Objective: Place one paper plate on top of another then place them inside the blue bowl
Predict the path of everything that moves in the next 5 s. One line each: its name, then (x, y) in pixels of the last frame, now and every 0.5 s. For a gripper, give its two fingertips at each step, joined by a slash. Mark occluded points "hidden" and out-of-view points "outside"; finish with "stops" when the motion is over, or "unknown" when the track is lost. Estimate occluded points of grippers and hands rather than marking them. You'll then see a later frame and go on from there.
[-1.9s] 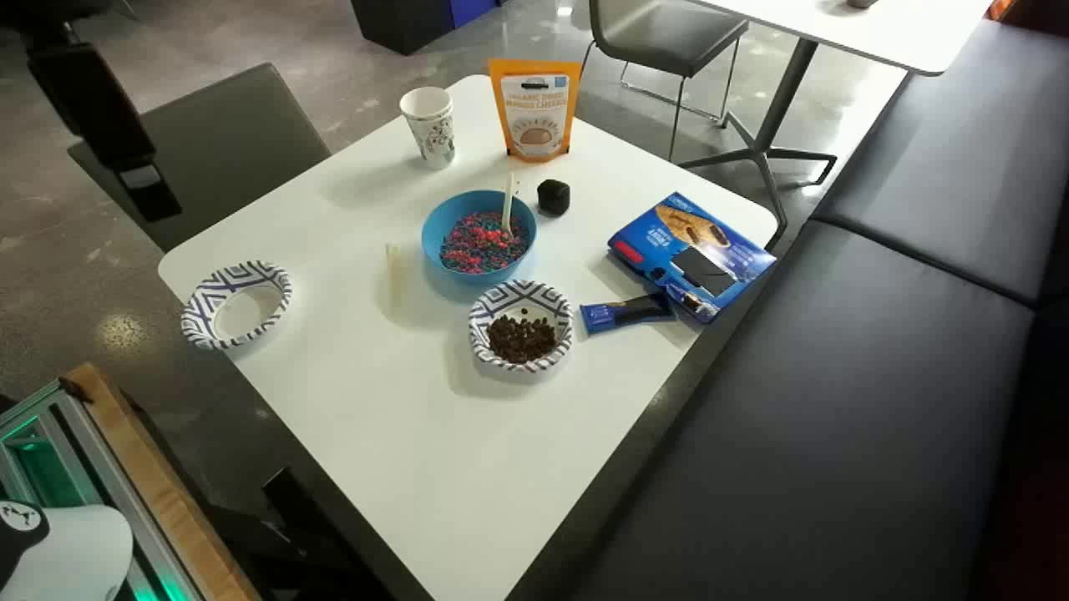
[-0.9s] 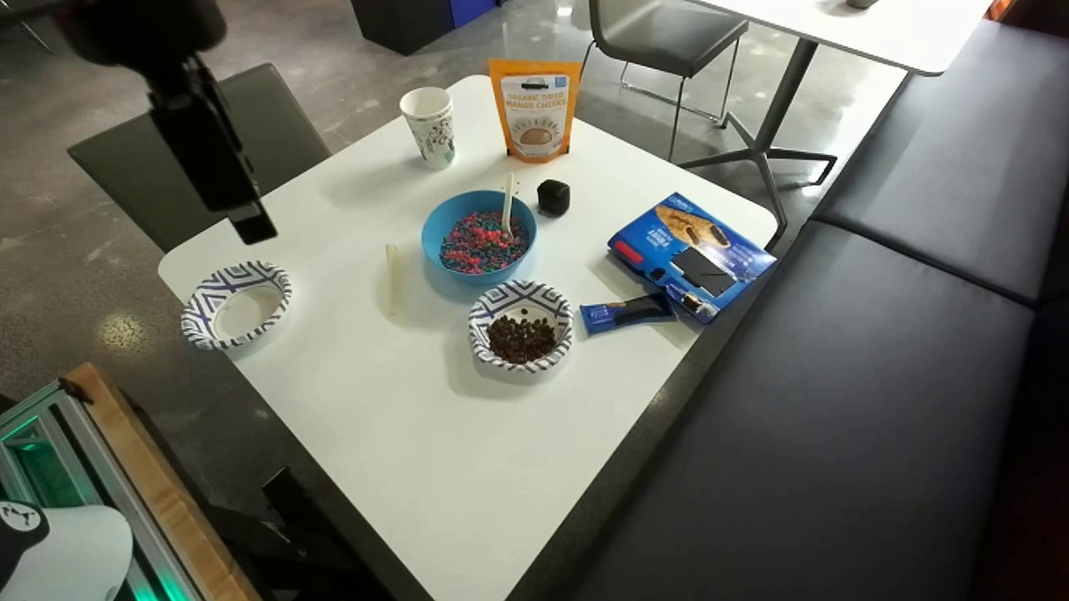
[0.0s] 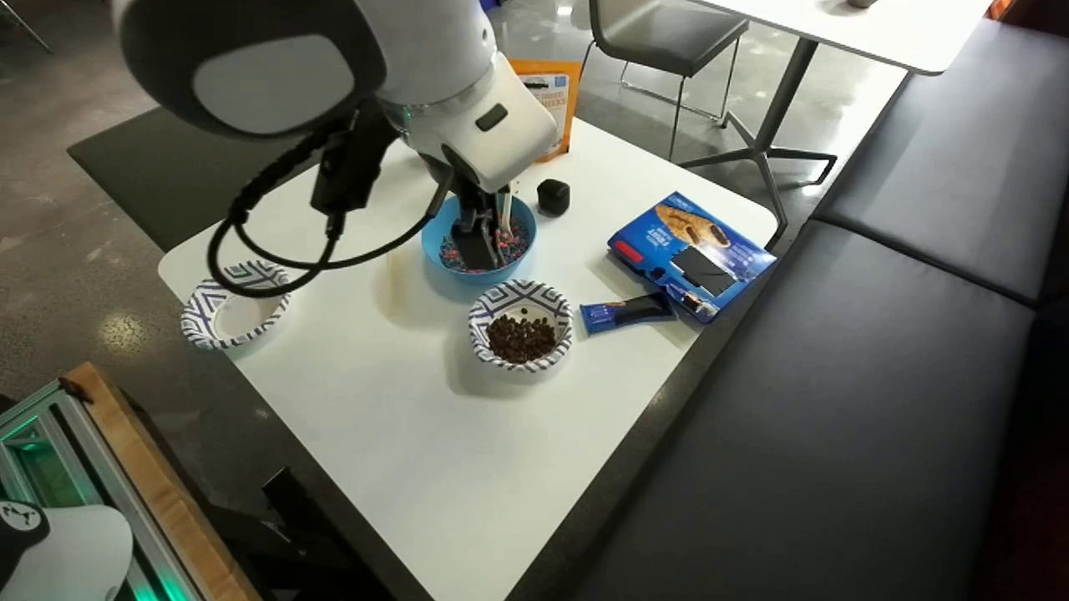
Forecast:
patterned paper plate with dark beans: (519, 326) (519, 326) (519, 326) (519, 326) (519, 326) (522, 326) (538, 331) (538, 328) (508, 349) (432, 369) (339, 367)
gripper: (495, 264)/(499, 197) (523, 309)/(540, 254) (525, 306)/(541, 254) (523, 311)/(540, 259) (533, 316)/(550, 268) (543, 318)/(554, 286) (550, 310)/(554, 298) (555, 302)/(555, 299) (535, 314)/(536, 311) (458, 342)/(460, 339) (367, 340)/(369, 338)

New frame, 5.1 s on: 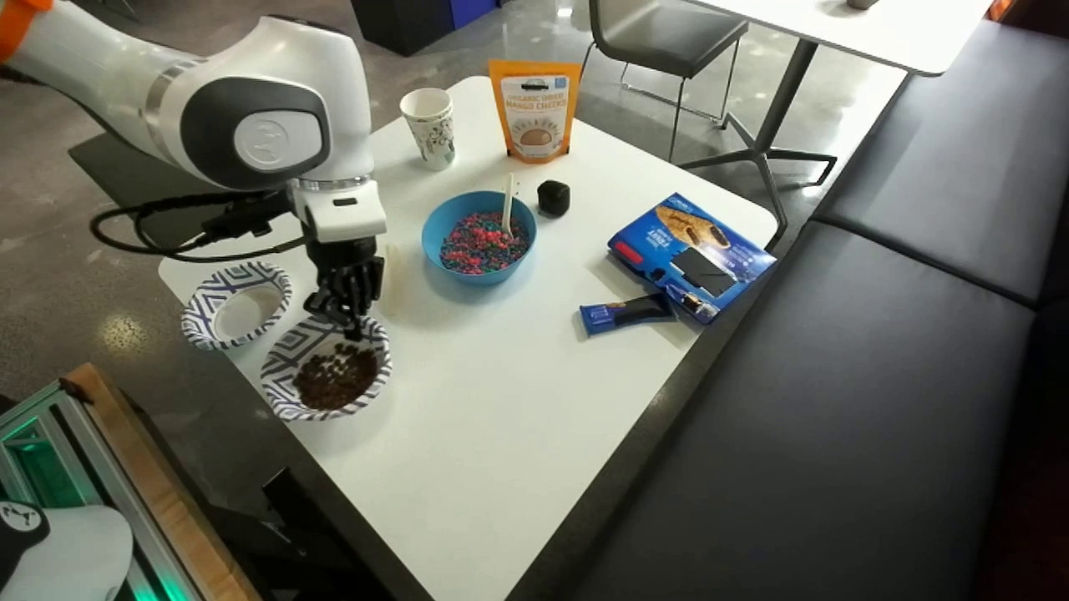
patterned paper plate with dark beans: (327, 366) (274, 333) (265, 297) (262, 289) (261, 286) (262, 279) (264, 272) (265, 264) (239, 255) (227, 260) (224, 260)
empty patterned paper plate: (236, 304) (236, 304) (236, 304) (227, 295) (217, 285) (214, 285) (212, 286) (211, 287) (210, 287) (210, 287) (199, 285)
gripper: (357, 338)/(359, 335) (309, 313)/(311, 310) (298, 275)/(301, 273) (297, 269)/(299, 267) (294, 269)/(296, 268) (292, 262)/(295, 260) (298, 257)/(301, 256) (303, 248)/(306, 247) (278, 243)/(281, 242) (265, 250)/(268, 249) (261, 249)/(264, 248)

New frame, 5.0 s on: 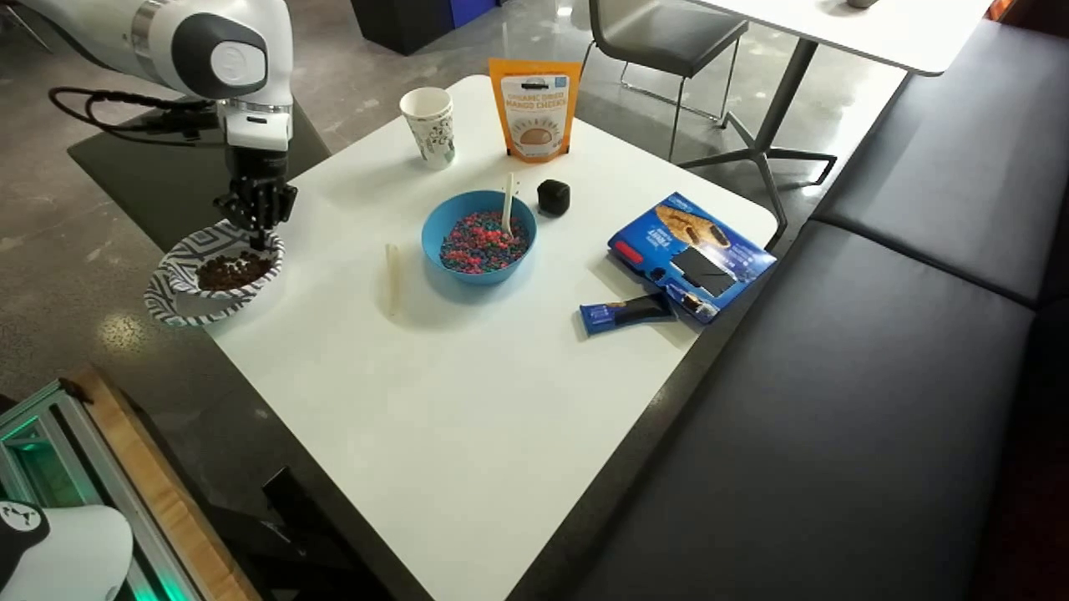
patterned paper plate with dark beans: (224, 260) (222, 263) (219, 260) (210, 271) (201, 282) (192, 293) (187, 302) (187, 302) (187, 302) (188, 302) (216, 303)
empty patterned paper plate: (199, 285) (189, 280) (190, 288) (190, 292) (190, 296) (190, 300) (187, 304) (187, 304) (187, 304) (188, 304) (216, 305)
gripper: (261, 249)/(264, 248) (258, 251)/(261, 250) (256, 246)/(259, 244) (248, 242)/(251, 241) (232, 248)/(235, 247) (212, 260)/(229, 256) (197, 258)/(241, 247) (206, 266)/(251, 251) (212, 280)/(254, 264) (227, 289)/(250, 279) (245, 288)/(248, 287)

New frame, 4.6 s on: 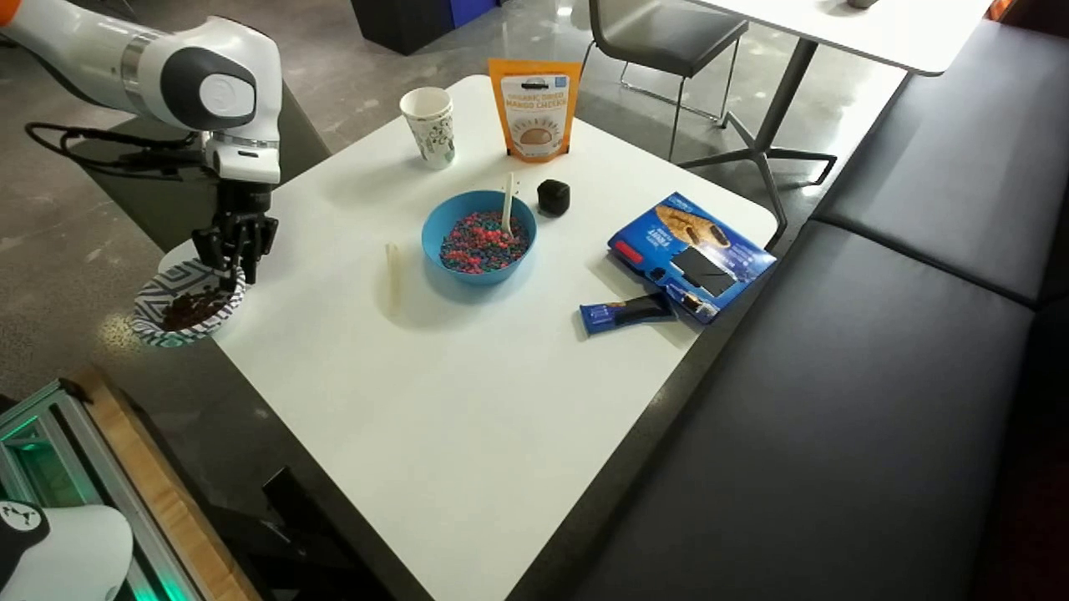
patterned paper plate with dark beans: (189, 302) (222, 303) (260, 293) (304, 265) (349, 238) (391, 205) (420, 197) (445, 202) (469, 206) (475, 210) (479, 220)
empty patterned paper plate: (189, 304) (222, 305) (260, 295) (304, 268) (349, 241) (391, 208) (420, 200) (445, 205) (469, 210) (475, 213) (479, 223)
gripper: (230, 290)/(249, 282) (248, 287)/(251, 286) (299, 263)/(302, 261) (333, 230)/(334, 228) (354, 217)/(353, 217) (378, 192)/(378, 192) (410, 182)/(409, 183) (428, 184)/(427, 184) (458, 194)/(456, 194) (460, 197)/(459, 197) (461, 206)/(460, 206)

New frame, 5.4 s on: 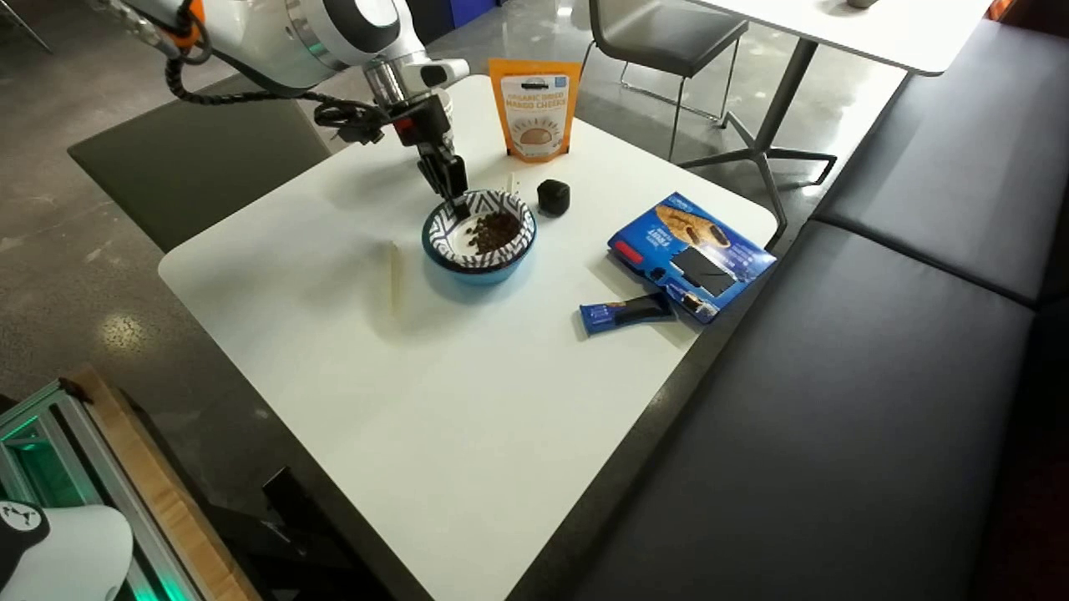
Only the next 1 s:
gripper: (466, 217)/(463, 216) (453, 185)/(435, 183) (391, 141)/(365, 136)

